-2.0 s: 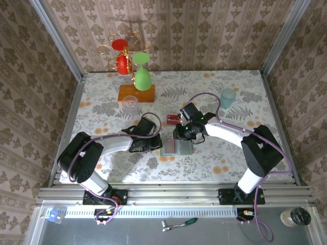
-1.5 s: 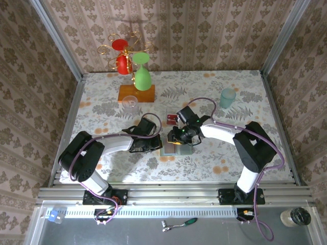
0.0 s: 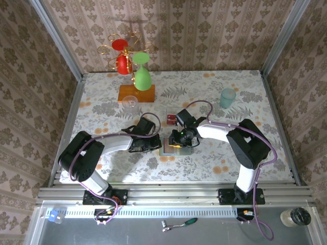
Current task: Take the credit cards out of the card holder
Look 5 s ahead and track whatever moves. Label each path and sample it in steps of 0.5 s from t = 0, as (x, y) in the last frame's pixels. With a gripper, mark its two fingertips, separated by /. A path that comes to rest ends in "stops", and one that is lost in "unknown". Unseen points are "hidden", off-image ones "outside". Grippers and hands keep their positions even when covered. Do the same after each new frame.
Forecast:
robot's left gripper: (160, 146)/(160, 146) (160, 146)/(160, 146) (160, 145)/(160, 145) (165, 141)/(168, 140) (167, 143)/(170, 142) (170, 141)/(172, 141) (175, 140)/(177, 139) (179, 141)/(183, 139) (180, 140)/(185, 138) (173, 138)/(176, 136) (164, 141)/(166, 140)
robot's right gripper: (170, 144)/(174, 145) (172, 144)/(175, 145) (174, 145)/(177, 146) (175, 145)/(177, 146) (175, 145)/(178, 146) (175, 143)/(178, 144) (181, 138)/(183, 138) (186, 135)/(188, 137) (186, 136)/(189, 137) (185, 138)/(188, 139) (176, 140)/(179, 141)

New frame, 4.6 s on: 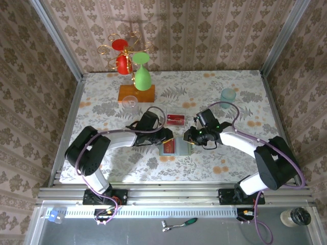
robot's left gripper: (170, 139)/(173, 137) (164, 142)/(165, 141) (163, 144)/(163, 144) (163, 145)/(163, 145) (163, 145)/(163, 145) (163, 145)/(163, 145) (163, 145)/(163, 145) (163, 144)/(163, 144) (168, 143)/(168, 143) (166, 146)/(166, 146) (166, 146)/(166, 146)
robot's right gripper: (184, 139)/(187, 140) (175, 140)/(178, 141) (173, 143)/(176, 144) (171, 144)/(174, 145) (170, 144)/(172, 145) (169, 144)/(172, 145) (172, 144)/(175, 145) (172, 143)/(175, 144) (174, 142)/(177, 143) (174, 143)/(178, 144) (175, 144)/(178, 145)

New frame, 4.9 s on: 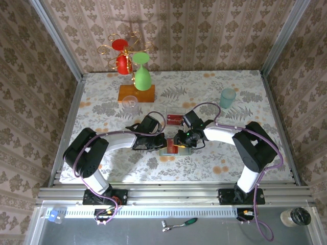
red credit card: (172, 146) (172, 146) (172, 145) (175, 144) (179, 141) (181, 134) (180, 124) (178, 117) (176, 119) stops
robot's left gripper: (166, 146)/(166, 146) (166, 146)/(166, 146) (166, 146)/(166, 146) (166, 146)/(166, 146) (166, 145)/(166, 145) (164, 141)/(164, 141) (158, 141)/(158, 141) (154, 140)/(155, 140) (153, 138)/(153, 138) (153, 140)/(154, 140) (157, 141)/(157, 141)
robot's right gripper: (175, 144)/(178, 145) (174, 144)/(177, 145) (175, 144)/(177, 145) (178, 143)/(179, 143) (182, 141)/(182, 141) (186, 132)/(186, 132) (186, 124)/(186, 124) (178, 112)/(178, 112) (176, 114)/(176, 114) (177, 115)/(178, 113) (179, 117)/(180, 116)

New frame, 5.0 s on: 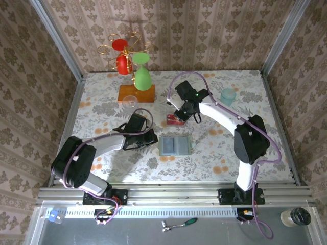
robot's left gripper: (157, 141)/(157, 141) (161, 144)/(161, 144) (160, 146)/(160, 146) (160, 146)/(160, 146) (160, 146)/(160, 146) (160, 146)/(160, 146) (159, 146)/(160, 146) (159, 146)/(160, 146) (159, 144)/(159, 144) (165, 142)/(167, 141) (168, 142)/(169, 141)
robot's right gripper: (179, 117)/(180, 116) (177, 129)/(178, 129) (172, 137)/(174, 138) (169, 139)/(172, 140) (167, 143)/(171, 144) (167, 144)/(171, 145) (169, 144)/(173, 145) (171, 145)/(175, 146) stops

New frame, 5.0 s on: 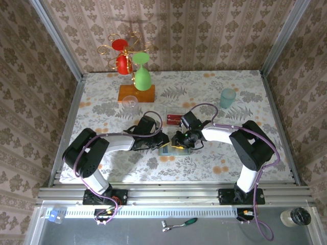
robot's left gripper: (168, 142)/(169, 141) (170, 141)/(171, 140) (175, 138)/(177, 136) (181, 140)/(183, 138) (182, 141)/(185, 139) (181, 139)/(185, 136) (173, 138)/(175, 137) (165, 142)/(167, 141) (162, 145)/(163, 145) stops
robot's right gripper: (173, 145)/(177, 146) (176, 139)/(180, 140) (182, 136)/(186, 138) (186, 137)/(189, 138) (187, 137)/(191, 139) (187, 137)/(191, 139) (183, 140)/(187, 142) (175, 142)/(178, 143) (172, 143)/(175, 144) (171, 144)/(174, 145) (170, 145)/(173, 146)

